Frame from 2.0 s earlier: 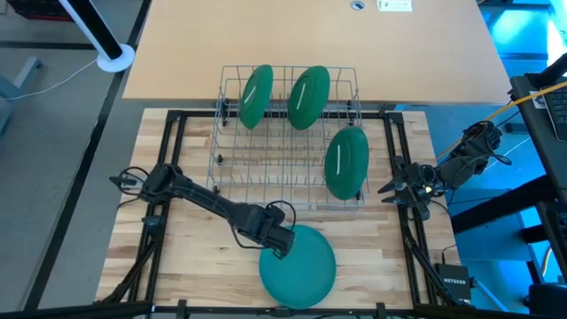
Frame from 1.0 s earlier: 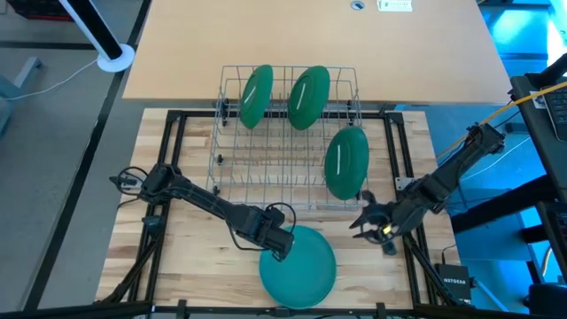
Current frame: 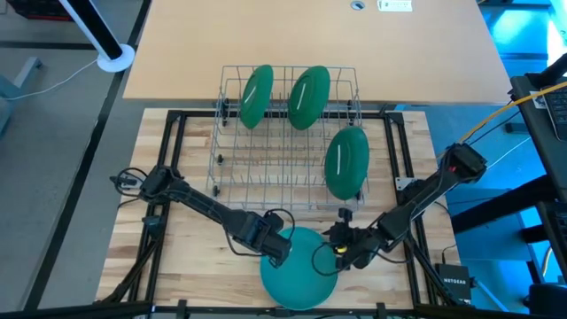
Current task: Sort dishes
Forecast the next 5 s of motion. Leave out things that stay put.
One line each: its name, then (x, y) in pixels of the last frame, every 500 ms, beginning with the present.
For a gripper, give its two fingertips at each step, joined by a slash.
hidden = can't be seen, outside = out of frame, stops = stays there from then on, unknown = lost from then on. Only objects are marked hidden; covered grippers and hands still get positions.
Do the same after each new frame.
robot's left gripper: (269, 241)/(269, 241) (268, 243)/(268, 243) (268, 259)/(268, 259) (273, 268)/(273, 268) (276, 275)/(276, 275) (277, 275)/(277, 275) stops
robot's right gripper: (322, 242)/(323, 234) (318, 241)/(319, 233) (327, 263)/(326, 254) (332, 266)/(333, 257) (332, 262)/(335, 254) (341, 256)/(344, 248) (337, 260)/(340, 252) (337, 254)/(338, 252) (335, 255)/(337, 250) (333, 247)/(336, 242) (337, 251)/(340, 246)

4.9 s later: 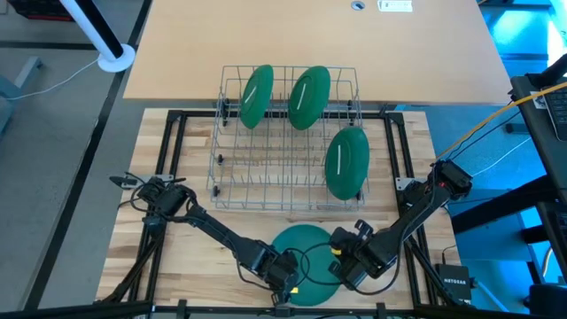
teal plate: (306, 265) (304, 265) (315, 274) (321, 281) (322, 283) (320, 281) (318, 277) (316, 274) (314, 270) (314, 266) (319, 256)
teal plate: (306, 265) (304, 265) (315, 274) (323, 281) (325, 283) (325, 282) stops
robot's left gripper: (279, 279)/(279, 279) (279, 279)/(279, 279) (283, 276)/(283, 276) (288, 274)/(288, 274) (291, 265)/(291, 265) (288, 244)/(288, 250) (286, 240)/(290, 250) (289, 250)/(292, 260) (290, 248)/(294, 258) (289, 243)/(291, 248) (291, 242)/(291, 243)
robot's right gripper: (338, 249)/(341, 244) (336, 247)/(337, 246) (337, 246)/(337, 246) (337, 246)/(337, 245) (334, 244)/(334, 244) (333, 241)/(333, 241) (328, 234)/(328, 233) (326, 232)/(326, 231) (322, 230)/(322, 230) (317, 230)/(317, 230) (313, 232)/(313, 229)

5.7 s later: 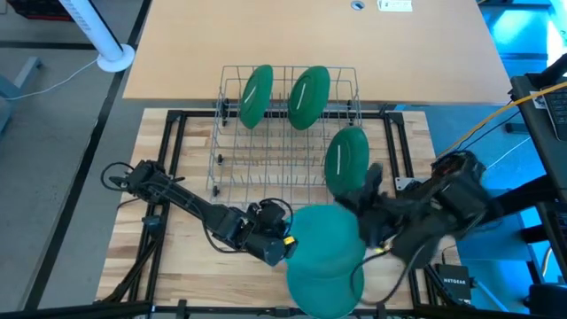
teal plate: (326, 242) (335, 199) (344, 162) (343, 156) (342, 149) (341, 143) (321, 159) (303, 160) (293, 139) (289, 129) (289, 126)
robot's left gripper: (289, 224)/(289, 224) (294, 197)/(294, 197) (301, 170)/(301, 170) (303, 159)/(303, 159) (299, 149)/(299, 149) (292, 137)/(292, 137) (292, 163)/(292, 163) (258, 152)/(258, 152) (256, 139)/(256, 139) (253, 122)/(253, 122) (254, 121)/(254, 121)
robot's right gripper: (334, 199)/(334, 195) (383, 158)/(383, 153) (420, 161)/(419, 156) (442, 146)/(440, 141) (441, 147)/(439, 142) (441, 147)/(439, 141) (441, 147)/(439, 142) (441, 147)/(439, 142) (422, 157)/(421, 152) (414, 154)/(412, 149) (420, 93)/(423, 88)

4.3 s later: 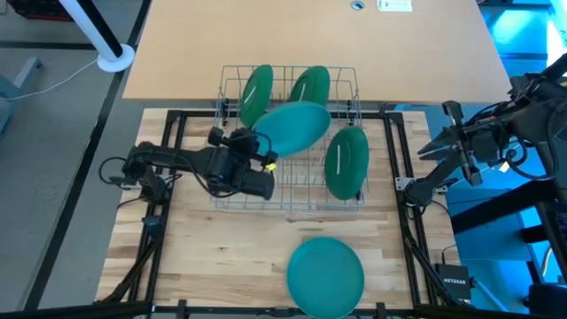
teal plate: (290, 129) (289, 128) (289, 123) (291, 126) (287, 135) (271, 135) (268, 137) (268, 138) stops
robot's left gripper: (253, 126)/(253, 126) (254, 123)/(254, 123) (253, 119)/(253, 119) (254, 120)/(254, 120) (254, 127)/(254, 127) (235, 127)/(235, 128) (235, 130)/(235, 130) (236, 133)/(236, 133) stops
robot's right gripper: (416, 162)/(414, 157) (411, 120)/(412, 114) (420, 92)/(422, 88) (379, 114)/(381, 111) (330, 134)/(333, 130) (328, 155)/(331, 153) (296, 157)/(299, 156) (284, 152)/(286, 151) (275, 152)/(278, 152) stops

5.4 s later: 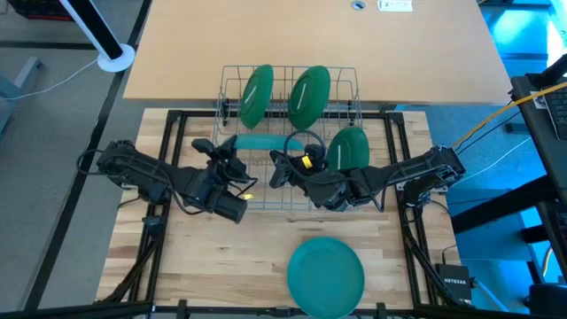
robot's right gripper: (271, 151)/(274, 151) (270, 155)/(272, 154) (261, 157)/(263, 156) (243, 176)/(246, 175) (251, 172)/(253, 171) (275, 159)/(278, 159) (273, 152)/(275, 152) stops

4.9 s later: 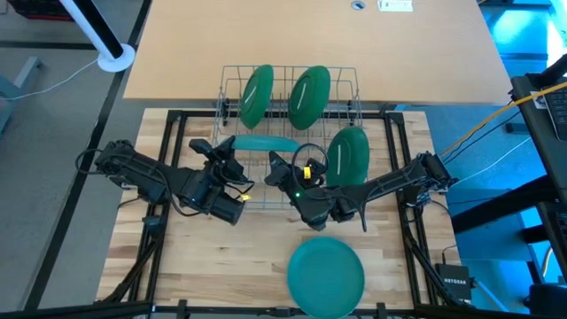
teal plate: (266, 144) (266, 144) (265, 141) (256, 130) (244, 124) (246, 130) (246, 133) stops
robot's left gripper: (235, 136)/(235, 136) (235, 137)/(235, 137) (234, 135)/(234, 135) (228, 121)/(228, 121) (209, 120)/(209, 120) (212, 124)/(212, 124) stops
robot's right gripper: (271, 151)/(273, 152) (271, 151)/(273, 152) (271, 151)/(273, 152) (272, 151)/(274, 152) (271, 152)/(273, 152) (266, 151)/(268, 152) (260, 156)/(261, 157) (255, 160)/(257, 160) (249, 167)/(250, 168) (240, 182)/(241, 182) (240, 183)/(241, 183)

